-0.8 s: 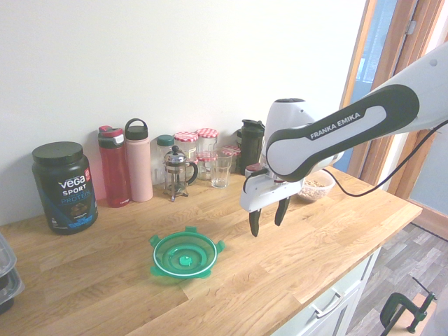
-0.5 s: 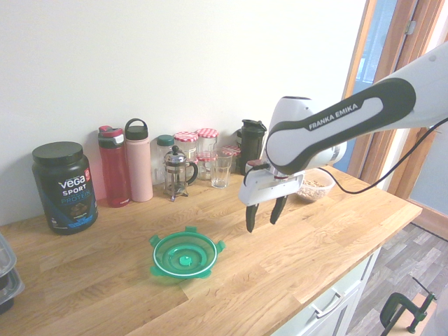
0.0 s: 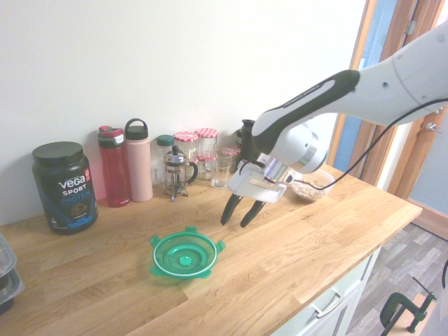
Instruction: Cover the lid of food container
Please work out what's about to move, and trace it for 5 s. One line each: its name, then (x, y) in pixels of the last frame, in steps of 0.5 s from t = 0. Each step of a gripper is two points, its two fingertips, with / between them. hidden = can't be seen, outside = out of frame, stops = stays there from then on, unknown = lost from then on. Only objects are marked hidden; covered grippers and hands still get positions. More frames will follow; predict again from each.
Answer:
green plastic lid: (186, 255) (186, 255) (185, 255) (185, 256) (184, 256) (183, 257) (196, 240) (226, 208) (266, 168) (291, 153) (320, 149)
robot gripper: (223, 224)/(242, 227) (197, 230)/(213, 238) (194, 235)/(209, 242) (193, 240)/(206, 245) (192, 244)/(204, 248) (197, 247)/(202, 250) (208, 227)/(213, 228) (234, 192)/(239, 192) (269, 151)/(273, 149) (284, 141)/(286, 138) (306, 139)/(307, 137)

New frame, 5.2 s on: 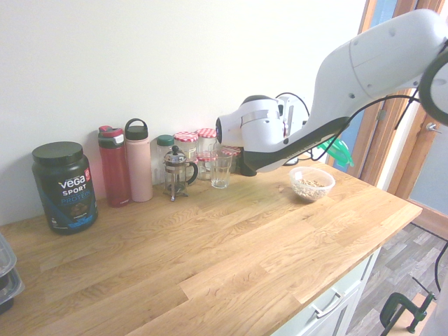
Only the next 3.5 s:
green plastic lid: (333, 148) (333, 153) (324, 158) (321, 161) (315, 163) (306, 172) (292, 174) (288, 175)
clear food container with nuts: (311, 184) (311, 184) (311, 184) (310, 185) (308, 185) (303, 185) (292, 184) (288, 184)
robot gripper: (317, 139)/(317, 137) (317, 144)/(317, 141) (308, 149)/(308, 146) (305, 153)/(305, 150) (299, 158)/(299, 155) (288, 171)/(290, 163) (277, 179)/(283, 162) (269, 182)/(282, 162)

